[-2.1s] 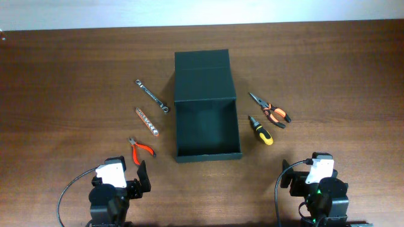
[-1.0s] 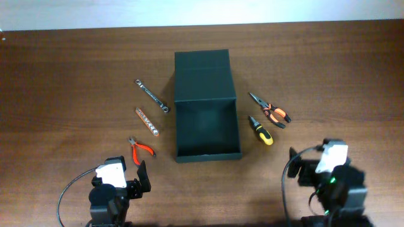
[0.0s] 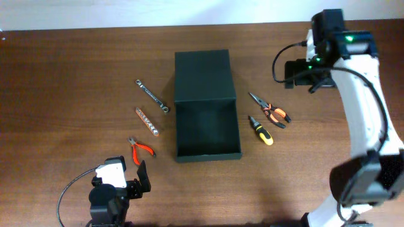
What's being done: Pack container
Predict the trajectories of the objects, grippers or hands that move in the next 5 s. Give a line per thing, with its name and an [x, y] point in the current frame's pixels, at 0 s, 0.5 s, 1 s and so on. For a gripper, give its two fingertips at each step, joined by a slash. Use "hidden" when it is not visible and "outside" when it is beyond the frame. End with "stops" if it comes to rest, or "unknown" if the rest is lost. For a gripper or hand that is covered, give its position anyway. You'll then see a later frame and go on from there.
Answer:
orange and black needle-nose pliers: [271, 111] [271, 111] [271, 111] [271, 111] [271, 111] [270, 109] [269, 102] [268, 95] [244, 96] [213, 110] [203, 130]
robot's right gripper: [288, 83]/[322, 83] [286, 88]/[317, 82] [286, 109]/[313, 105] [281, 115]/[308, 112] [283, 118]/[302, 116] [285, 117]/[292, 117] [283, 119]/[284, 119] [286, 117]/[286, 117] [268, 95]/[268, 95] [228, 115]/[229, 115] [224, 132]/[225, 132]

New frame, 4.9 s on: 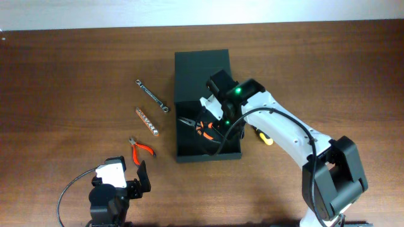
orange and black needle-nose pliers: [202, 129] [205, 133] [208, 136] stops
yellow and black screwdriver: [261, 131] hidden hidden [261, 131] [261, 131] [261, 131] [261, 131] [261, 131] [263, 123] [264, 110] [240, 110]
robot's right gripper: [225, 132]/[225, 132] [224, 134]/[224, 134] [218, 145]/[231, 132] [213, 117]/[229, 104] [266, 117]/[299, 107] [260, 130]/[289, 124] [254, 141]/[281, 135] [256, 141]/[275, 137] [263, 140]/[269, 139] [264, 116]/[270, 115] [236, 114]/[241, 111]

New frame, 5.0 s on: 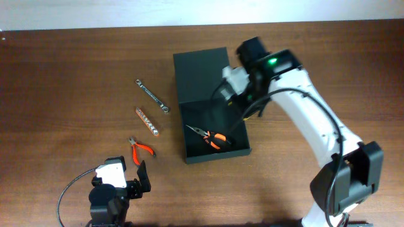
yellow and black screwdriver: [240, 110] hidden hidden hidden [225, 127] stops
robot's left gripper: [112, 168]/[143, 164] [112, 168]/[143, 164] [112, 168]/[143, 164] [112, 168]/[143, 164] [112, 168]/[143, 164] [112, 168]/[143, 164] [112, 168]/[143, 164] [112, 168]/[143, 164] [112, 167]/[143, 163] [103, 126]/[138, 123] [111, 88]/[138, 73]
robot's right gripper: [236, 114]/[241, 111] [223, 124]/[226, 120] [223, 135]/[227, 131] [215, 144]/[233, 125] [215, 126]/[238, 103] [258, 146]/[291, 125] [274, 171]/[307, 154] stops

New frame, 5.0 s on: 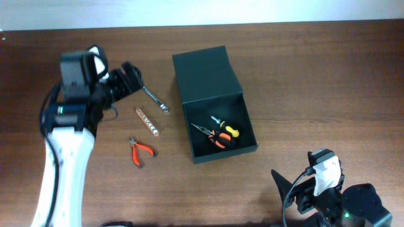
orange socket rail: [147, 122] [147, 122] [147, 122] [147, 122] [147, 122] [147, 122] [147, 122] [147, 121] [149, 98] [200, 107] hidden
robot's left gripper: [111, 88]/[138, 73] [121, 104]/[144, 83] [130, 121]/[152, 100] [138, 129]/[156, 110] [140, 135]/[159, 117] [140, 136]/[159, 118] [150, 132]/[156, 126] [152, 130]/[154, 127] [154, 103]/[157, 101] [204, 110]/[208, 108] [216, 125]/[219, 122]

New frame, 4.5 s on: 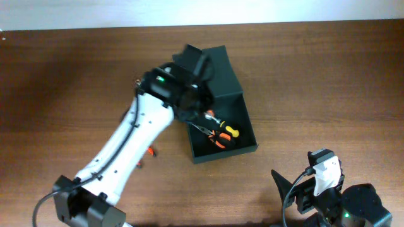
orange socket rail: [200, 107] hidden hidden hidden [212, 124] stops
robot's left gripper: [204, 110]/[208, 108] [216, 125]/[219, 122] [216, 132]/[220, 128] [215, 133]/[220, 127] [178, 126]/[199, 97] [124, 113]/[142, 84] [135, 107]/[156, 85] [145, 112]/[166, 94] [149, 114]/[169, 97] [152, 115]/[168, 97] [153, 114]/[166, 99]

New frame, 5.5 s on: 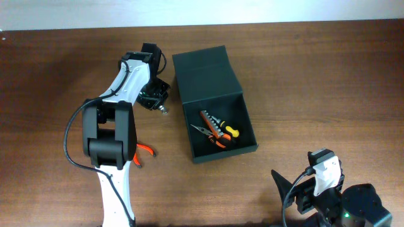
silver wrench: [151, 98] [165, 92] [179, 87] [201, 93] [225, 118] [228, 130] [225, 128] stops
robot's left gripper: [159, 109]/[162, 105] [160, 106]/[162, 104] [174, 86]/[176, 84] [213, 100]/[215, 99] [230, 113]/[231, 112] [218, 114]/[229, 110] [145, 132]/[171, 107] [132, 178]/[144, 146] [144, 159]/[152, 132] [146, 167]/[153, 145] [151, 157]/[152, 153]

